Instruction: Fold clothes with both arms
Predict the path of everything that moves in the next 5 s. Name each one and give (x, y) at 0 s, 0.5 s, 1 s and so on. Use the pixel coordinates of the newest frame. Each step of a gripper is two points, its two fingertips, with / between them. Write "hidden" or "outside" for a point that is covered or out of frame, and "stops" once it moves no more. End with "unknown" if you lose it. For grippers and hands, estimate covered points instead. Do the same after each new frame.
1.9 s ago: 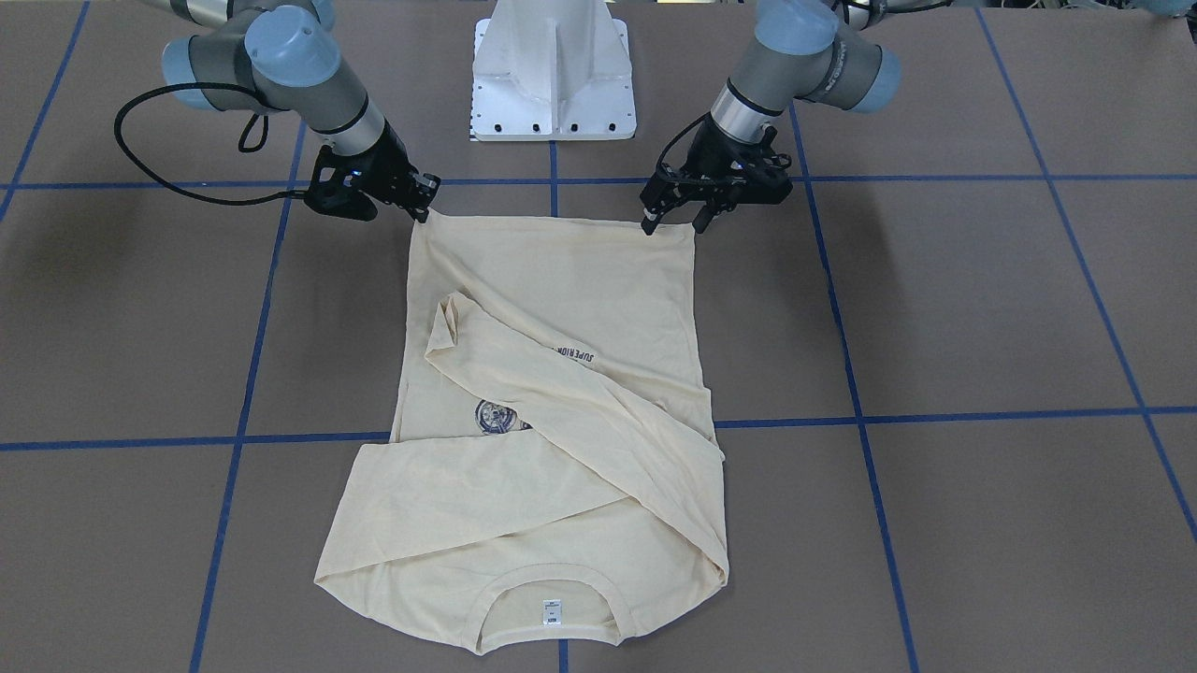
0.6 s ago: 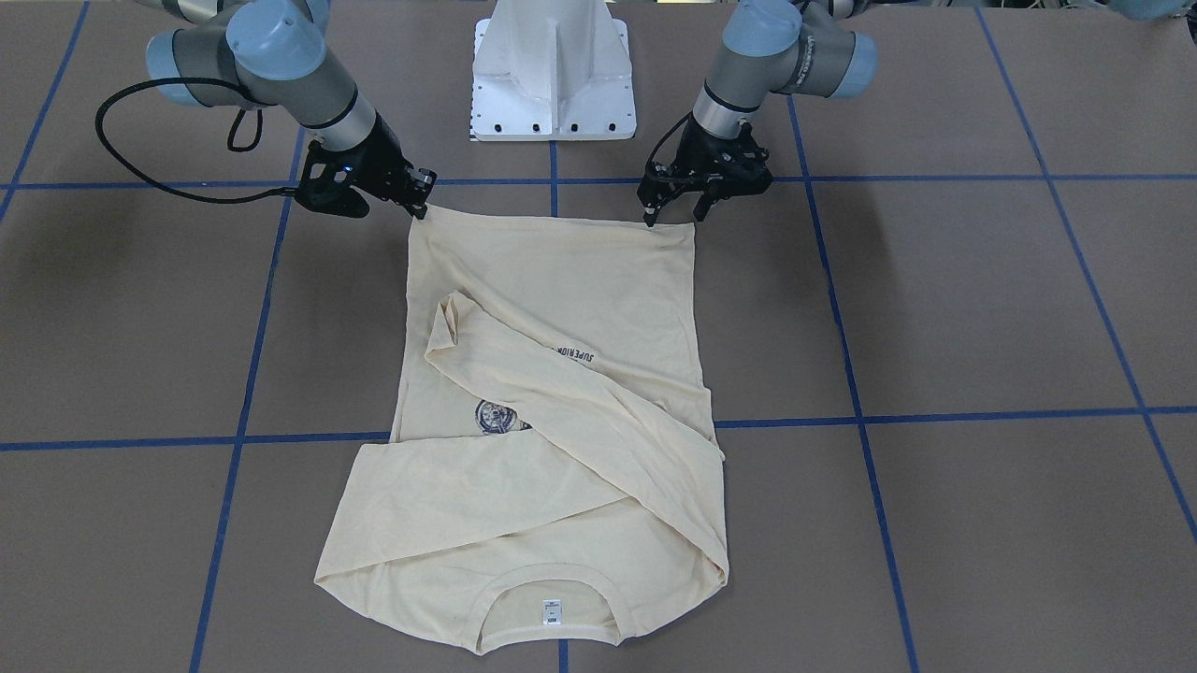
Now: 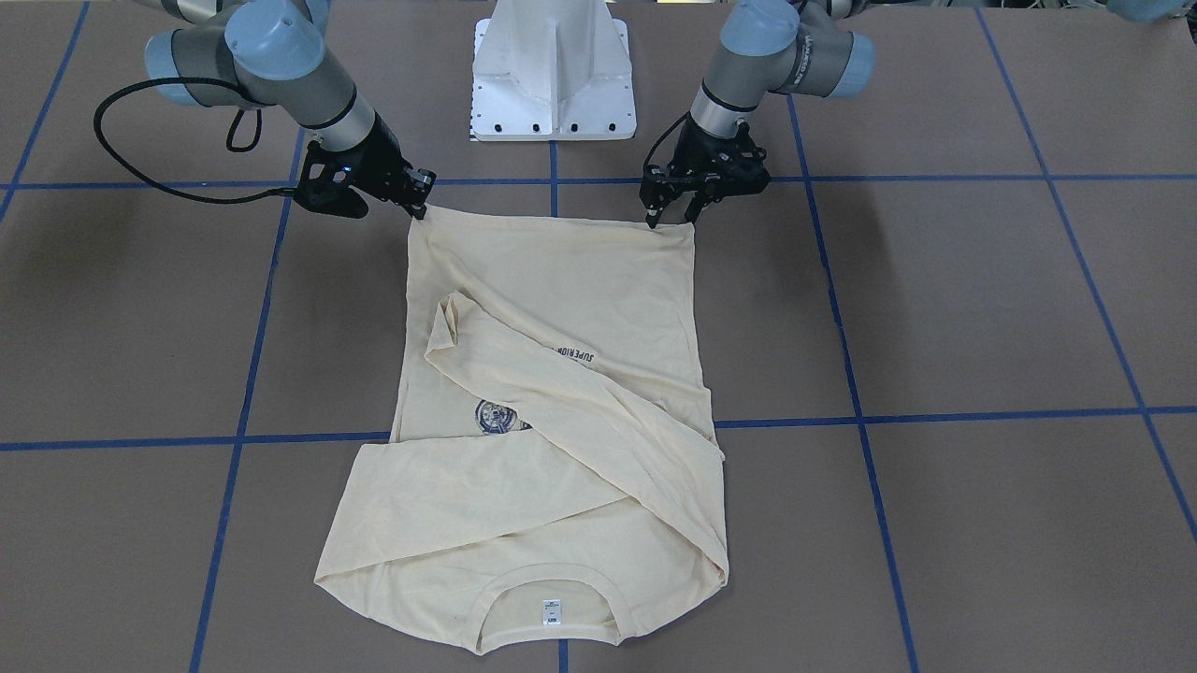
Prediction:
cream long-sleeved shirt: (542, 437) (542, 437) (542, 437) (542, 437) (542, 437) (537, 421) (527, 391) (518, 365) (516, 366) (514, 405) (512, 427)
robot's left gripper: (687, 222)/(649, 226) (686, 225)/(651, 228) (691, 228)/(657, 232) (684, 229)/(659, 232) (671, 232)/(671, 232) (673, 224)/(672, 224) (668, 192)/(667, 192) (664, 150)/(663, 150) (649, 152)/(648, 152) (674, 214)/(674, 214) (706, 293)/(705, 293)
robot's right gripper: (423, 217)/(422, 217) (422, 218)/(421, 218) (421, 218)/(420, 218) (420, 219)/(419, 219) (419, 218)/(419, 218) (416, 209)/(415, 209) (401, 176)/(400, 176) (397, 149)/(397, 149) (398, 175)/(397, 175) (381, 252)/(381, 252) (358, 327)/(357, 326)

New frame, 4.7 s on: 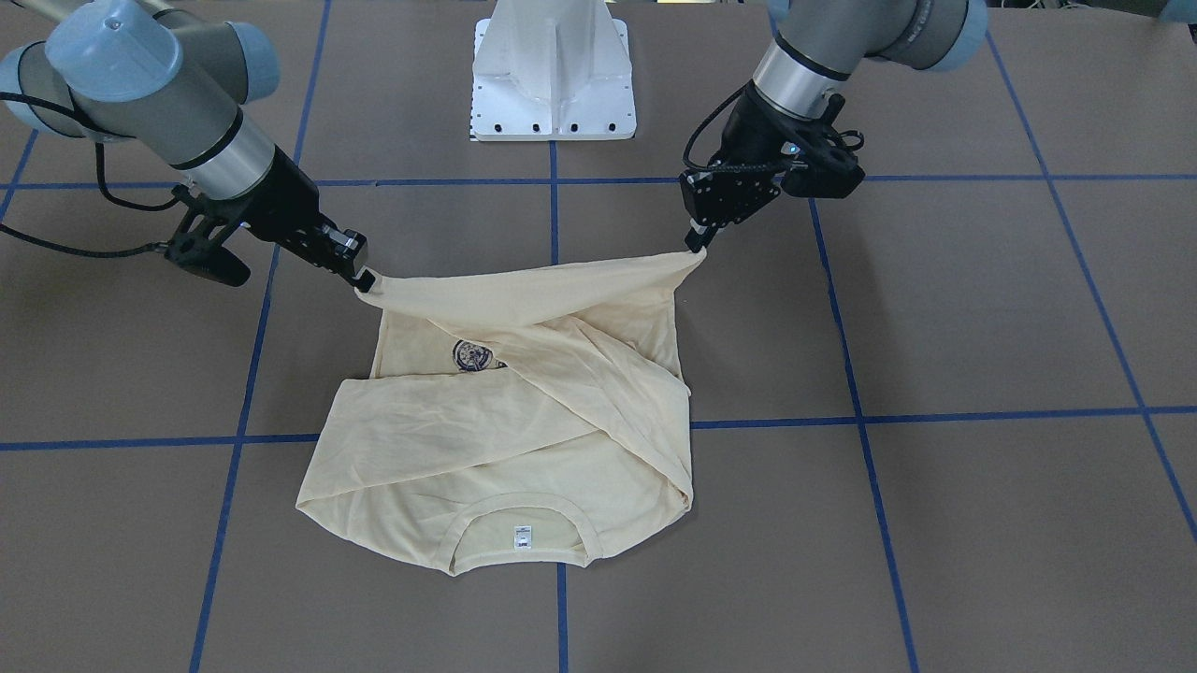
cream long-sleeved shirt: (512, 421) (511, 431) (510, 442) stops
robot's left gripper: (691, 247)/(691, 247) (707, 323)/(706, 323) (699, 378)/(698, 378) (704, 450)/(703, 450) (702, 494)/(701, 494) (686, 499)/(686, 499) (687, 502)/(686, 502) (680, 502)/(680, 503) (675, 504)/(674, 504) (709, 500)/(666, 518) (734, 477)/(678, 496)
robot's right gripper: (371, 285)/(370, 284) (345, 356)/(345, 356) (313, 432)/(312, 432) (317, 486)/(316, 485) (328, 496)/(328, 495) (340, 484)/(339, 484) (325, 495)/(324, 495) (325, 502)/(324, 502) (333, 504)/(333, 504) (340, 519)/(305, 500) (339, 460)/(283, 438)

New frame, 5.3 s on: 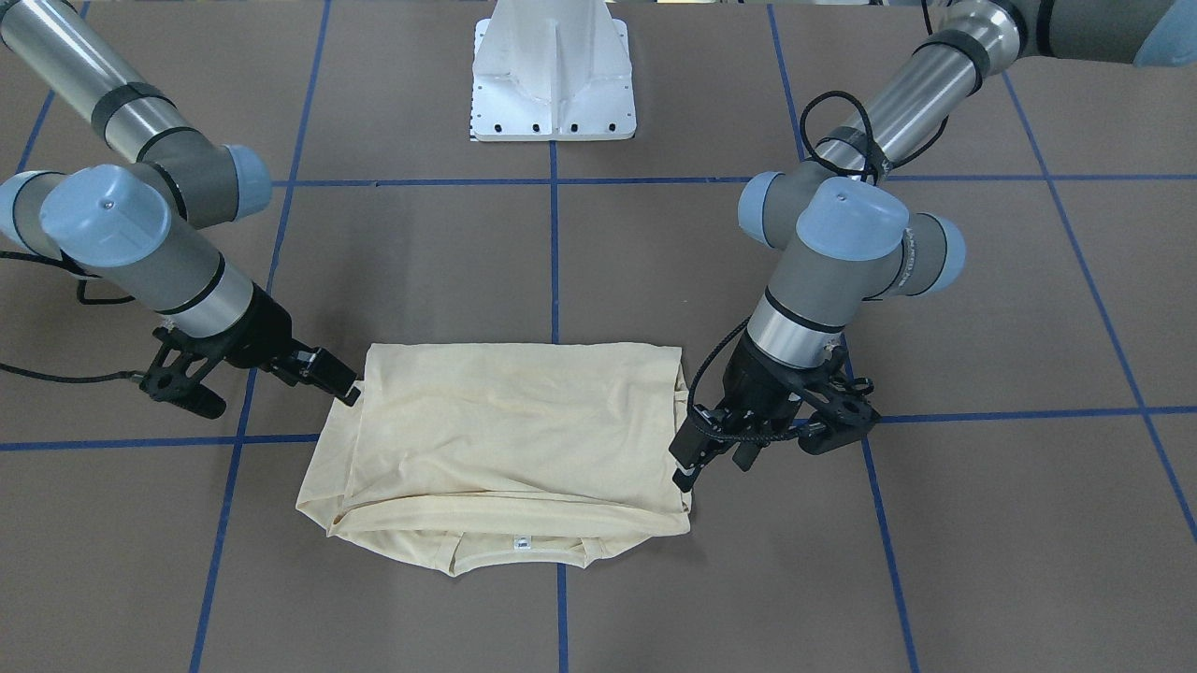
cream long-sleeved shirt: (509, 451) (509, 451) (509, 451) (509, 450) (510, 448) (515, 425) (529, 351) (543, 294) (555, 266) stops
robot's left gripper: (737, 469)/(682, 487) (740, 462)/(684, 479) (740, 458)/(685, 475) (740, 457)/(685, 473) (745, 457)/(691, 474) (747, 457)/(692, 474) (756, 449)/(702, 465) (768, 441)/(716, 456) (771, 438)/(719, 454) (743, 387)/(690, 394) (704, 335)/(652, 336)
robot's right gripper: (352, 405)/(299, 387) (407, 356)/(358, 337) (412, 354)/(365, 336) (402, 363)/(361, 347) (390, 359)/(384, 356) (423, 312)/(421, 312) (496, 214)/(495, 214) (570, 130)/(569, 130) (592, 116)/(574, 117) (600, 146)/(548, 149) (586, 179)/(533, 181)

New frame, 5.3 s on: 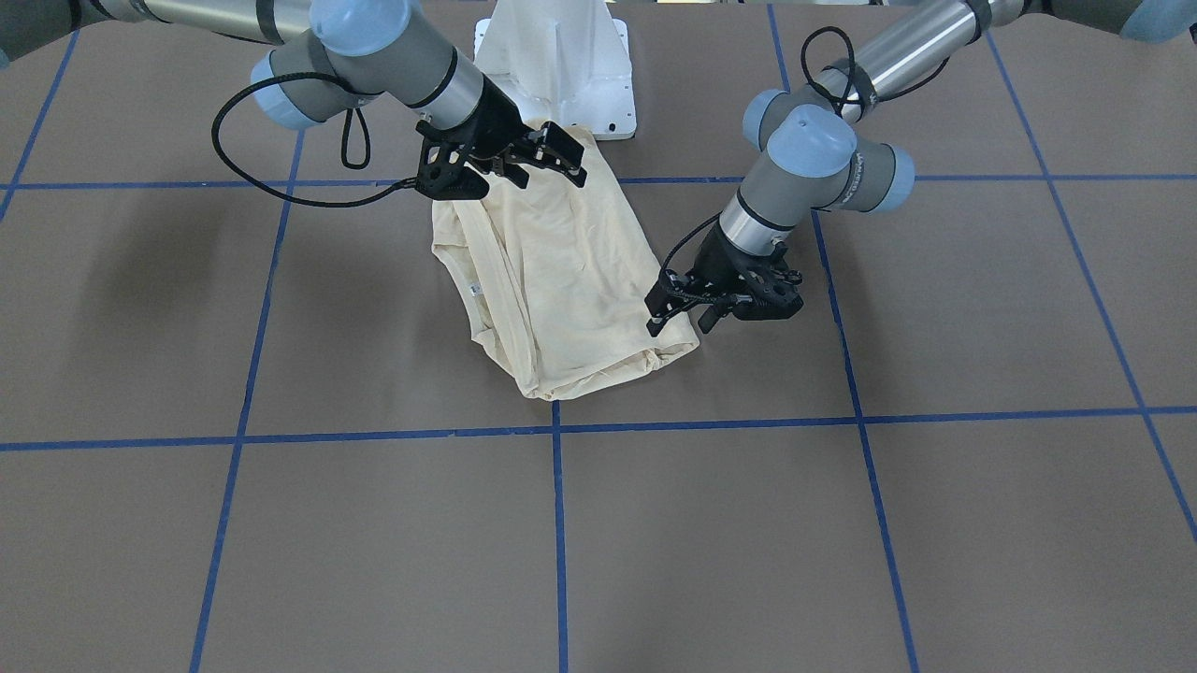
cream long-sleeved shirt: (556, 265) (556, 265) (556, 265) (556, 270) (558, 289) (566, 313) (579, 341) (591, 369) (598, 383) stops
robot's left gripper: (700, 331)/(651, 333) (694, 337)/(659, 339) (691, 341)/(664, 343) (679, 348)/(678, 348) (666, 395)/(665, 395) (647, 443)/(646, 443) (635, 470)/(633, 471) (673, 508)/(672, 508) (702, 527)/(699, 528) (779, 487)/(728, 500) (815, 434)/(761, 441)
robot's right gripper: (584, 184)/(531, 186) (582, 179)/(529, 182) (580, 178)/(527, 181) (575, 177)/(522, 180) (564, 174)/(511, 177) (556, 181)/(503, 184) (548, 188)/(496, 190) (547, 191)/(495, 193) (547, 193)/(495, 195) (541, 215)/(484, 223) (551, 223)/(488, 239)

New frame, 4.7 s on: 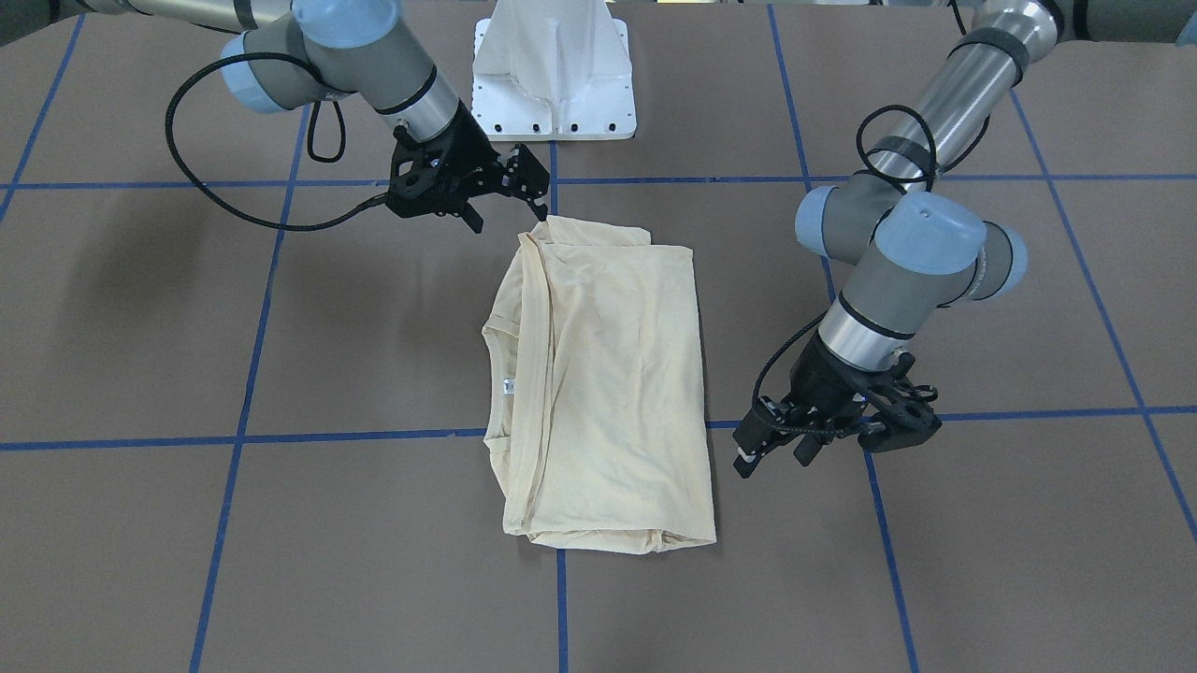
robot's left gripper: (798, 461)/(743, 470) (821, 427)/(768, 433) stops
robot's right gripper: (545, 220)/(486, 232) (553, 224)/(493, 241) (563, 243)/(512, 257) (557, 256)/(517, 268) (537, 266)/(535, 266) (526, 258)/(524, 258) (490, 238)/(487, 239) (501, 239)/(460, 249) (528, 288)/(465, 302) (529, 340)/(466, 354) (496, 374)/(434, 387)

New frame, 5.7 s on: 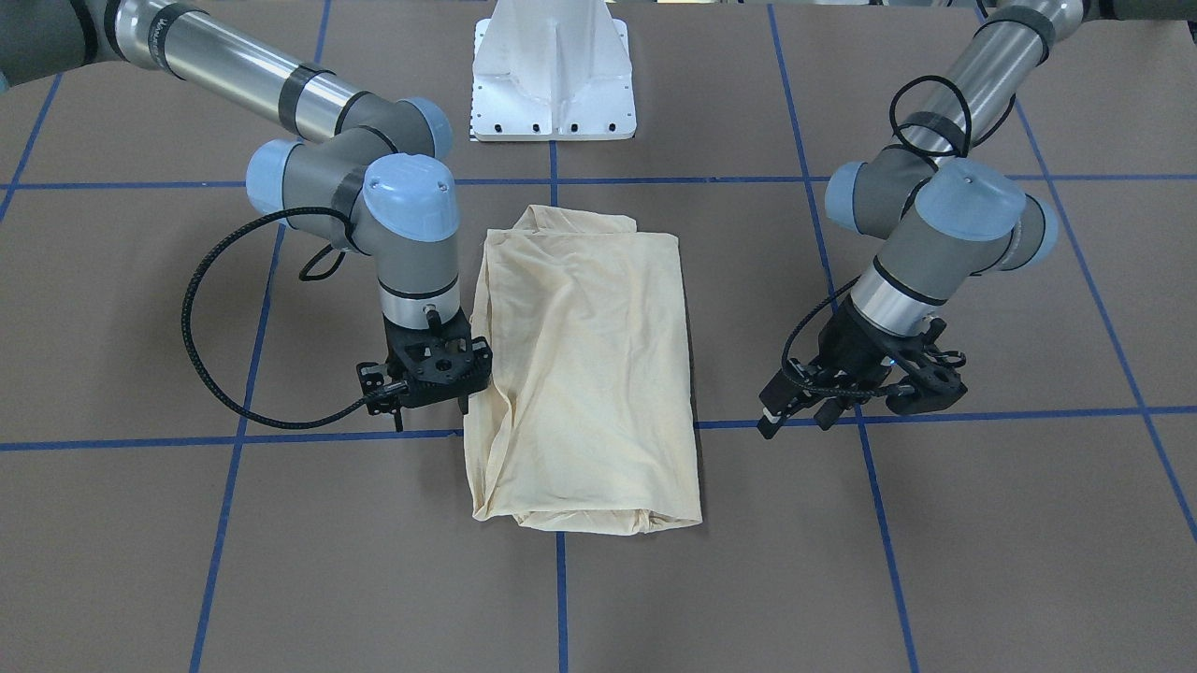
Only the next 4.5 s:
robot's right gripper: (461, 413)/(402, 428) (515, 451)/(463, 460) (507, 442)/(507, 442) (521, 414)/(513, 415) (528, 393)/(490, 400) (515, 403)/(482, 410) (513, 411)/(486, 417) (499, 414)/(499, 414) (473, 409)/(473, 409) (458, 404)/(447, 406)

